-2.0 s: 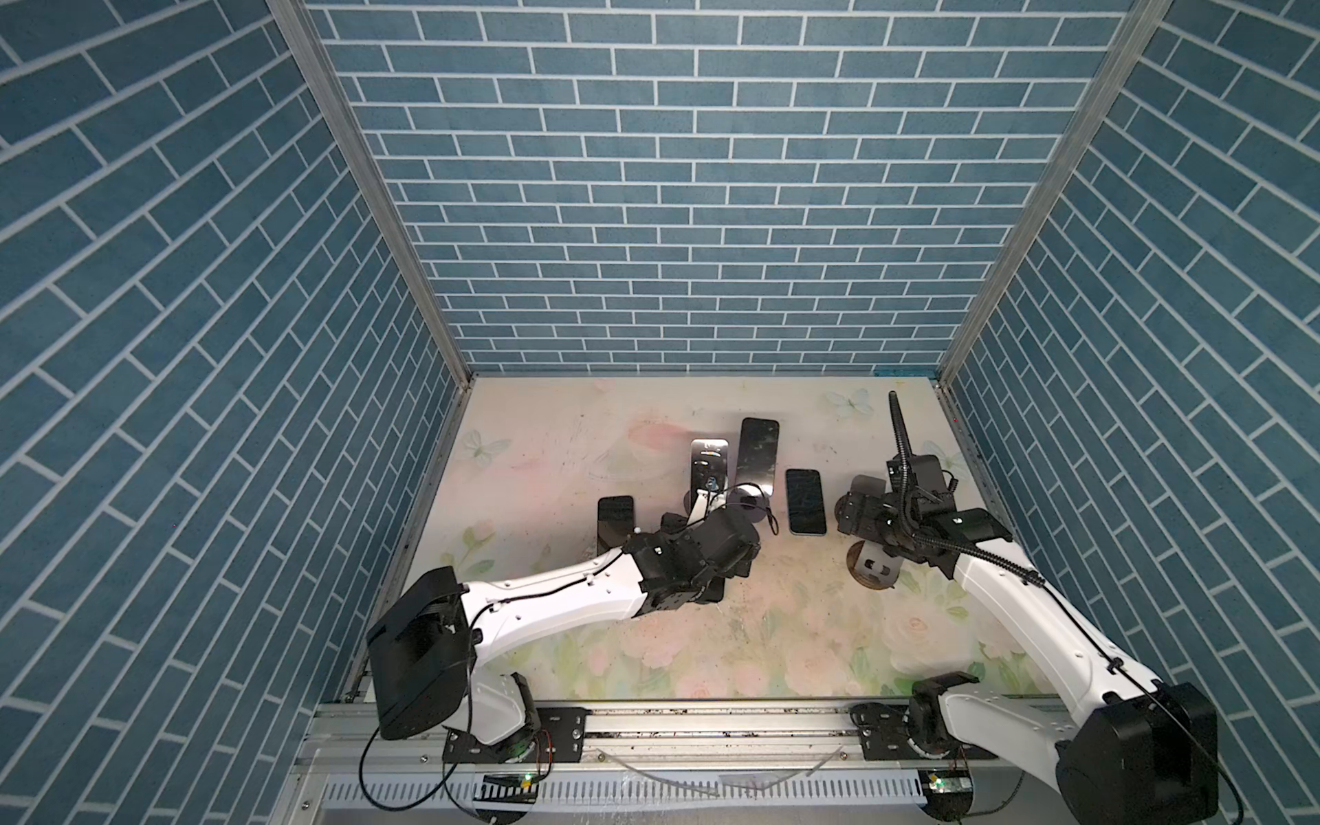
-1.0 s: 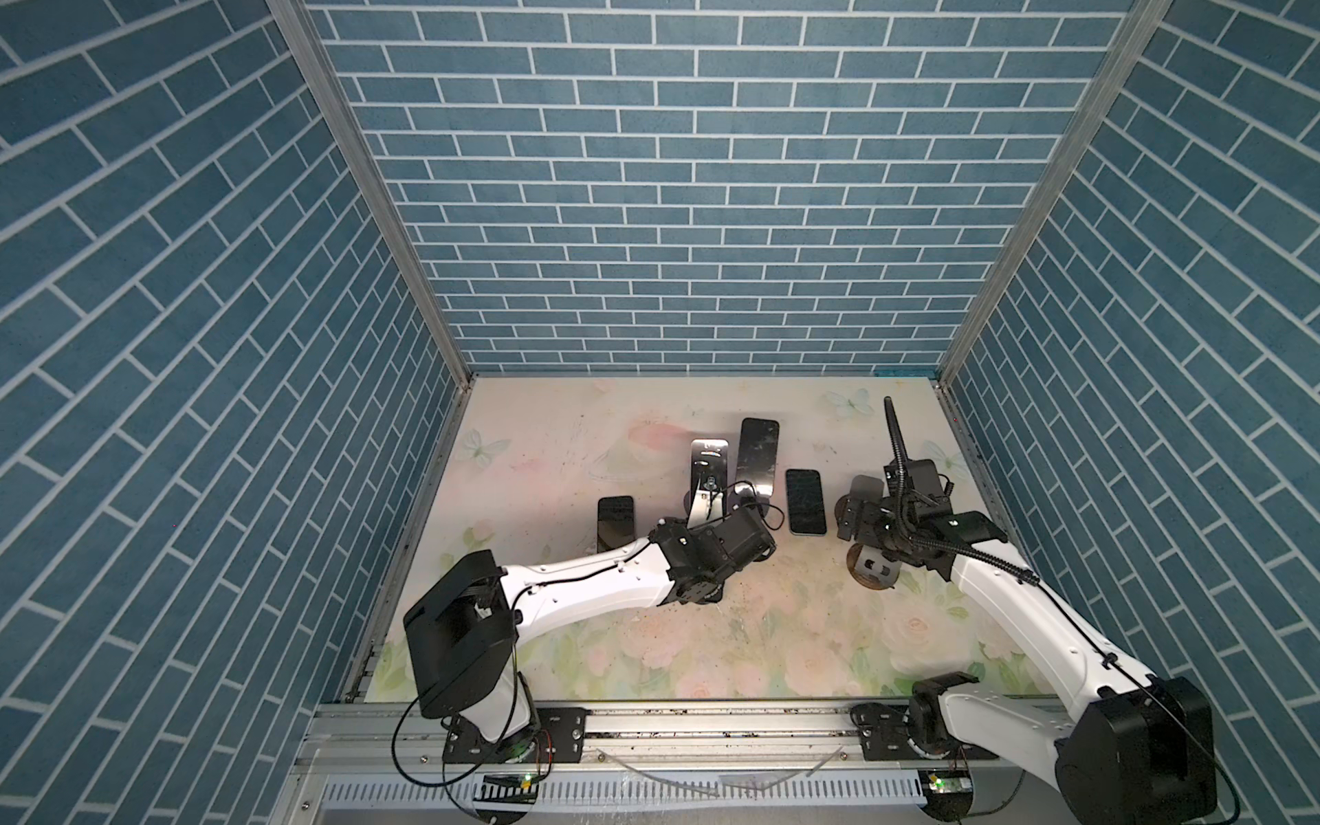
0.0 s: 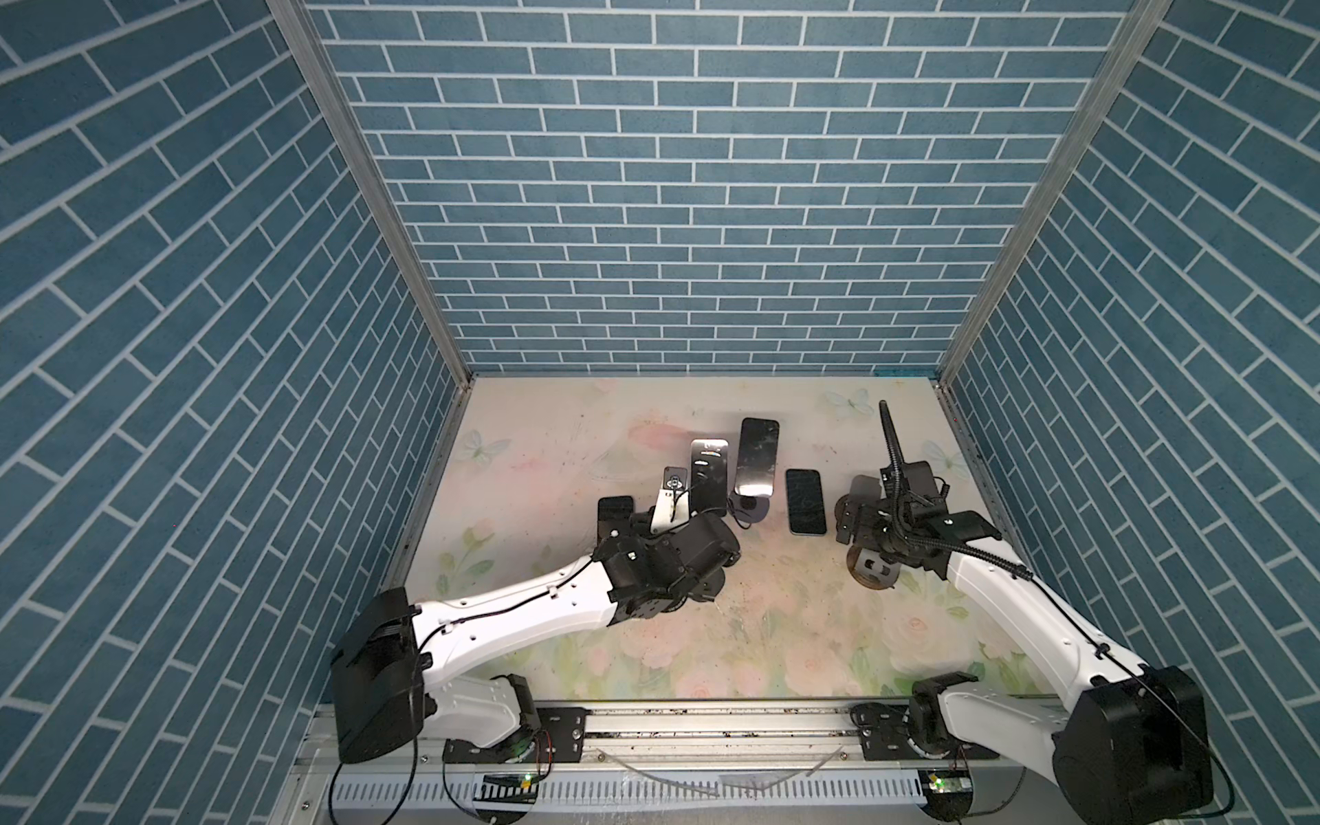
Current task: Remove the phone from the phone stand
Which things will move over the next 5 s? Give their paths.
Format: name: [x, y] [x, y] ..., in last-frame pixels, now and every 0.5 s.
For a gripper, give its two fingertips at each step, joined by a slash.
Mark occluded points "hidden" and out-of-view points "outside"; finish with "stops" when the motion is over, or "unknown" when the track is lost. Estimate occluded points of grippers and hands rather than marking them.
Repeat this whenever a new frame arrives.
robot's left gripper: [650, 515]/[694, 520] [589, 516]/[633, 515] [610, 520]/[652, 522] [630, 513]/[670, 515] [641, 502]/[679, 504] [645, 500]/[682, 502] [645, 505]/[681, 508] [645, 507]/[680, 510] [642, 507]/[679, 510] [642, 504]/[680, 507] [631, 494]/[671, 496]

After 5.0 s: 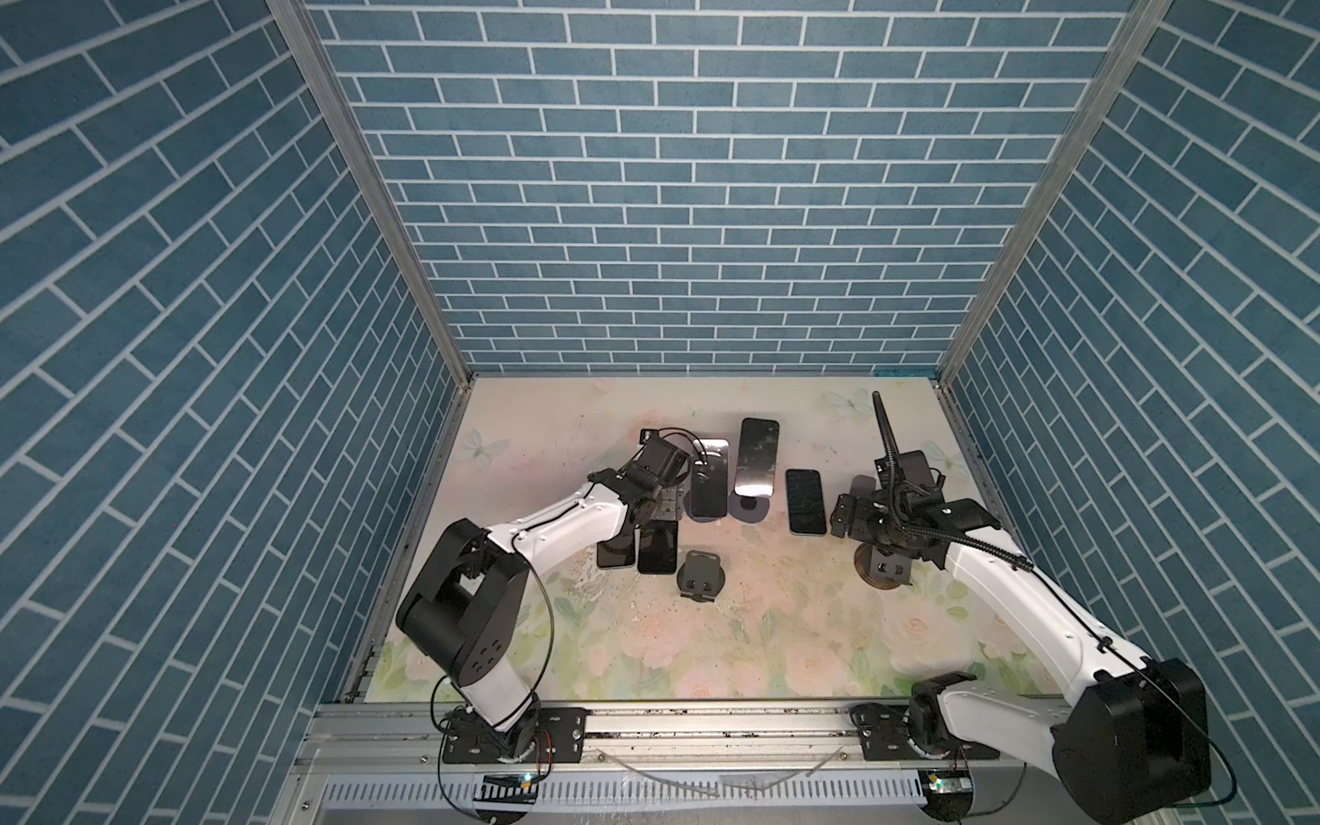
dark grey phone stand: [701, 575] [701, 575] [701, 575] [701, 575] [701, 575] [701, 575] [701, 575] [703, 573] [701, 573] [735, 577] [788, 571]
robot's left gripper: [631, 494]/[671, 496] [608, 505]/[651, 505] [578, 521]/[625, 518] [555, 539]/[609, 532] [547, 547]/[603, 540] [544, 557]/[600, 552] stops
robot's right gripper: [832, 518]/[882, 533] [799, 521]/[849, 530] [753, 535]/[803, 536] [702, 545]/[752, 537] [676, 552]/[726, 542] [682, 563]/[733, 553] [682, 570]/[727, 562] [688, 572]/[727, 565] [686, 569]/[716, 564] [715, 568]/[746, 562] [773, 565]/[805, 564]

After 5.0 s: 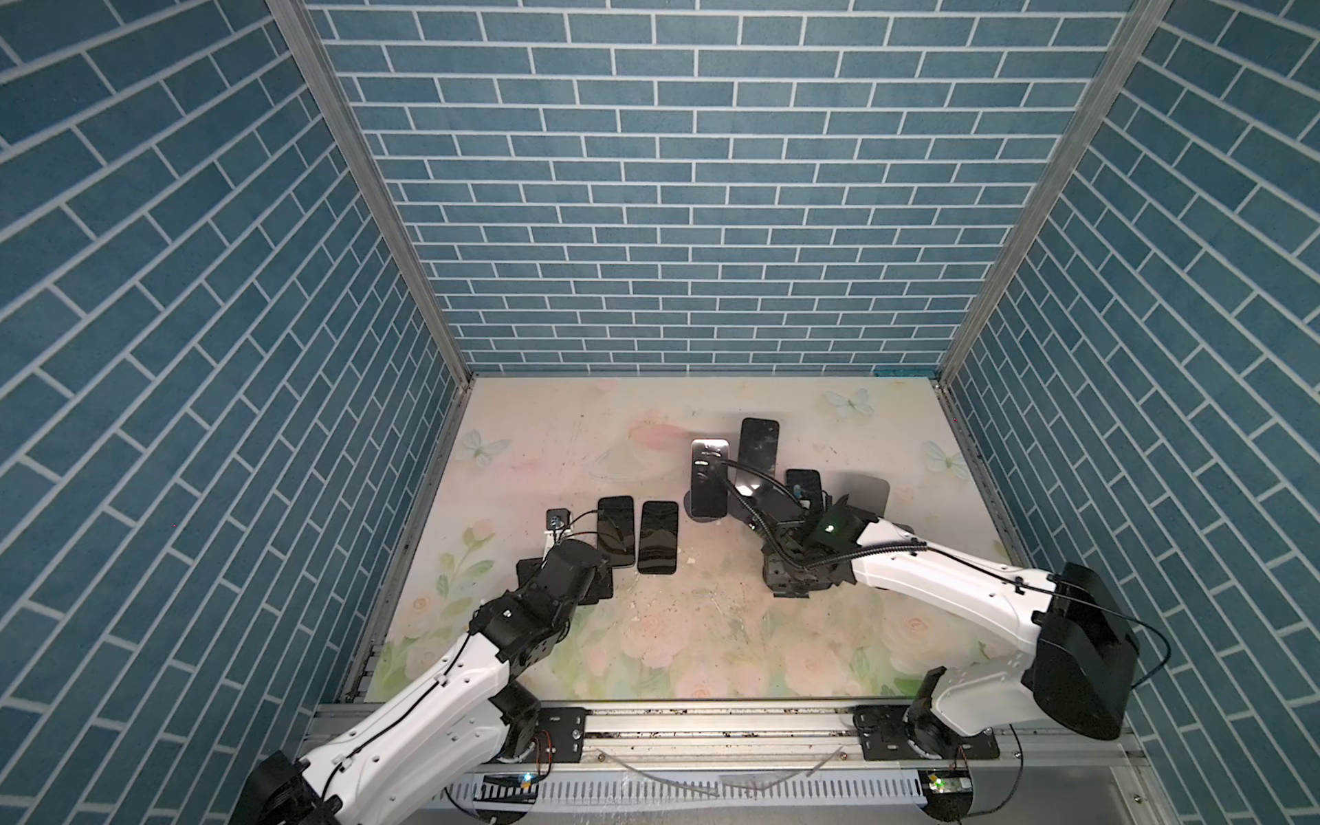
dark grey phone stand: [788, 571] [830, 542] [871, 497] [913, 482] [922, 489] [915, 504] [911, 516] stops
robot's left gripper: [546, 561]/[602, 557] [548, 559]/[604, 556] [550, 548]/[606, 544] [563, 532]/[618, 529] [568, 528]/[623, 525] [569, 526]/[624, 523] [569, 526]/[623, 523] [569, 526]/[624, 522] [573, 524]/[627, 521] [584, 519]/[638, 517] [605, 497]/[658, 496]
robot's right gripper: [773, 565]/[805, 564] [822, 533]/[855, 537] [862, 485]/[895, 493] [909, 471]/[941, 485] [919, 475]/[948, 490] [910, 489]/[939, 504] [905, 503]/[933, 517] [898, 502]/[940, 523] [908, 483]/[955, 508] [905, 464]/[951, 490] [850, 480]/[896, 498]

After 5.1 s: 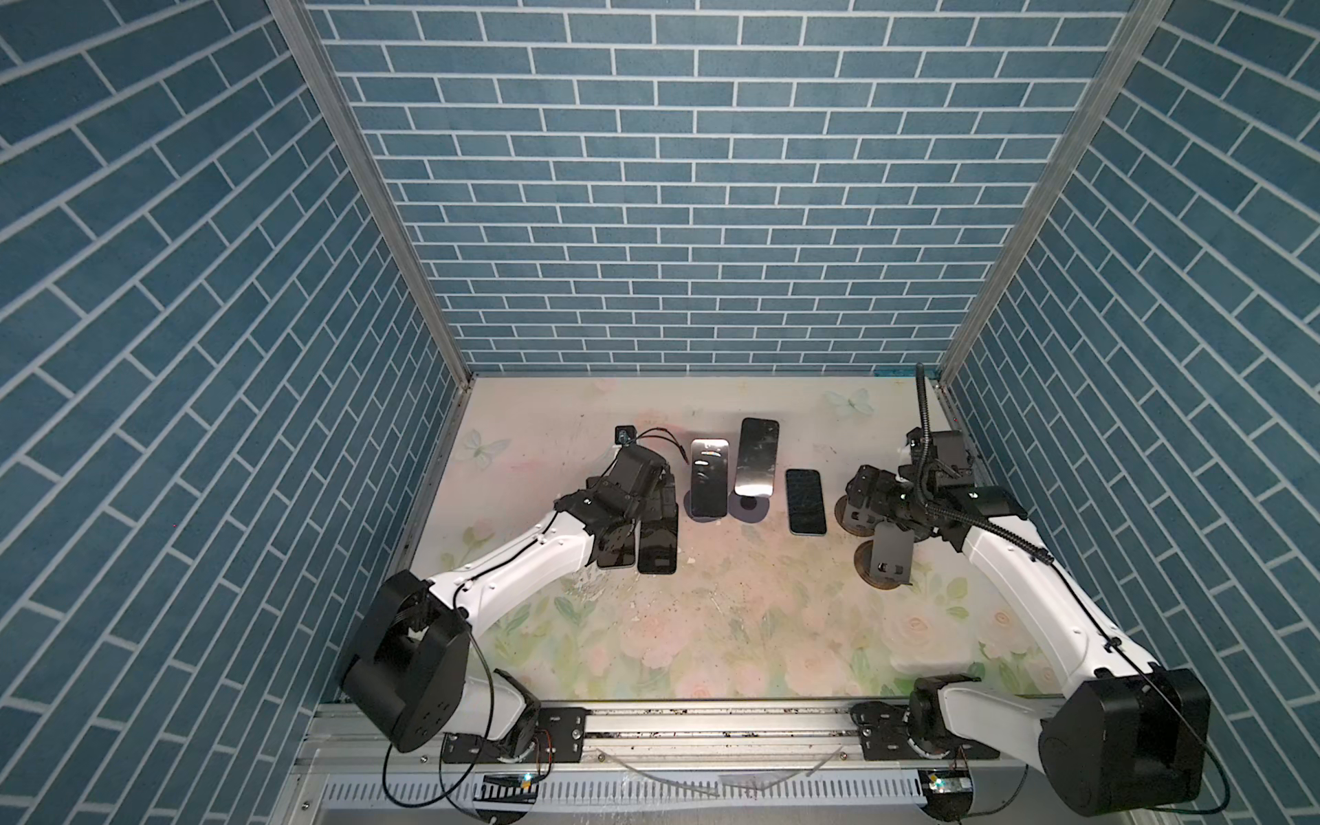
glossy phone with silver edge: [707, 478] [707, 478] [707, 478] [707, 478] [707, 478] [705, 477] [699, 475] [684, 473] [650, 478] [605, 495] [573, 514]
robot's left gripper: [612, 486]/[665, 484] [650, 462]/[701, 463] [681, 456]/[731, 460] [685, 459]/[734, 463] [689, 460]/[727, 463] [689, 460]/[726, 463] [677, 457]/[716, 461] [660, 459]/[698, 464] [620, 461]/[660, 464] [574, 474]/[614, 475] [549, 495]/[588, 493]
robot's right gripper: [848, 487]/[893, 505] [847, 498]/[892, 517] [846, 512]/[892, 530] [844, 518]/[891, 535] [844, 518]/[891, 534] [844, 518]/[891, 533] [844, 519]/[891, 534] [844, 519]/[890, 534] [841, 519]/[886, 534] [840, 517]/[885, 534] [831, 510]/[877, 526]

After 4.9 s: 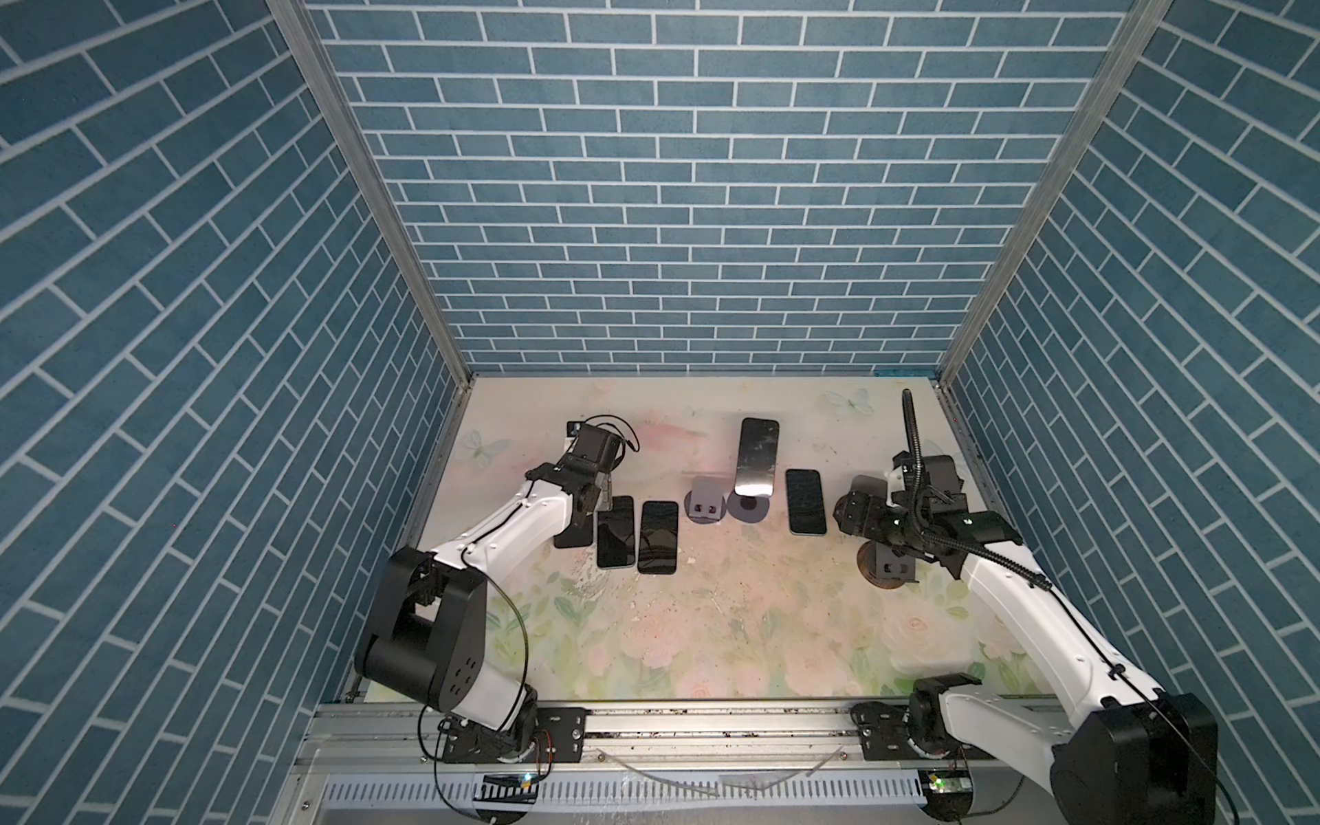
glossy phone with silver edge: [577, 509] [563, 523] [564, 532] stops
robot's left gripper: [553, 490]/[593, 488] [538, 506]/[578, 502] [543, 515]/[582, 511] [547, 525]/[584, 521] [553, 520]/[590, 515] [553, 520]/[591, 515] [551, 521]/[591, 516] [549, 508]/[590, 502] [550, 510]/[592, 502] [571, 503]/[620, 491] [611, 502]/[655, 495]
robot's right gripper: [835, 513]/[881, 529] [819, 504]/[865, 517] [802, 505]/[849, 515] [783, 501]/[831, 508] [776, 504]/[824, 510] [775, 503]/[823, 509] [774, 504]/[822, 510] [771, 505]/[819, 511] [769, 508]/[817, 512] [767, 509]/[816, 514] [751, 496]/[801, 499]

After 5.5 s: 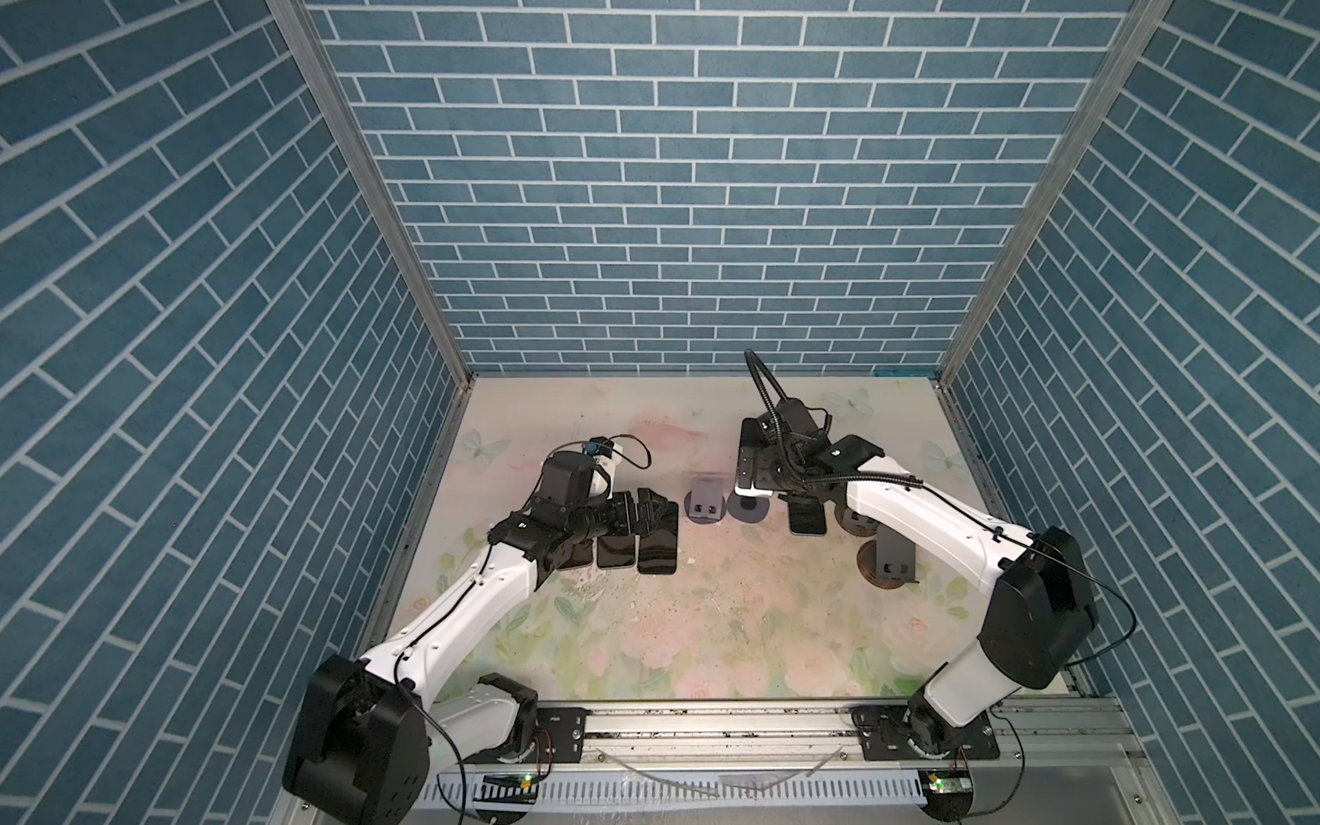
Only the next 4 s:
large dark phone: [757, 456] [757, 456] [757, 456] [757, 456] [757, 455] [756, 445] [771, 464] [788, 497] [804, 531]
robot's right gripper: [742, 468]/[792, 472] [732, 456]/[781, 460] [732, 456]/[779, 459] [736, 455]/[776, 459] [738, 458]/[773, 462] [734, 447]/[771, 451] [757, 446]/[795, 450] [777, 487]/[816, 488] [788, 527]/[827, 527]

